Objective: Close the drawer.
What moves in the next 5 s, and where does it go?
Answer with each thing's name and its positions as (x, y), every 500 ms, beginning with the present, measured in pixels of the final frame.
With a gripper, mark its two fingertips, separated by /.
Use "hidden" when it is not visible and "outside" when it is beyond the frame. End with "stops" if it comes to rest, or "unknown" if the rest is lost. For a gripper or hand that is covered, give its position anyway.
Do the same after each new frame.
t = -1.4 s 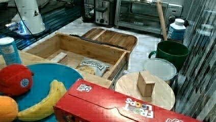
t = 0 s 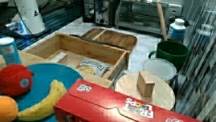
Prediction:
wooden drawer with black handle: (79, 60) (79, 60) (79, 60) (79, 60) (79, 60) (79, 61) (77, 62) (71, 67) (65, 72) (57, 79) (47, 88)
black robot gripper: (100, 14)/(101, 13) (107, 17)/(109, 16) (115, 20)/(116, 19) (109, 29)/(110, 28) (103, 38)/(104, 37) (99, 43)/(101, 42) (98, 45)/(99, 44) (93, 49)/(95, 48) (89, 53)/(91, 52) (82, 60)/(83, 59) (71, 69)/(73, 67)

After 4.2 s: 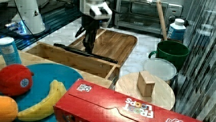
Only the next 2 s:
wooden drawer with black handle: (63, 73) (53, 82) (47, 88) stops
black robot gripper: (88, 55)/(89, 53) (77, 64)/(79, 62) (71, 69)/(73, 67) stops

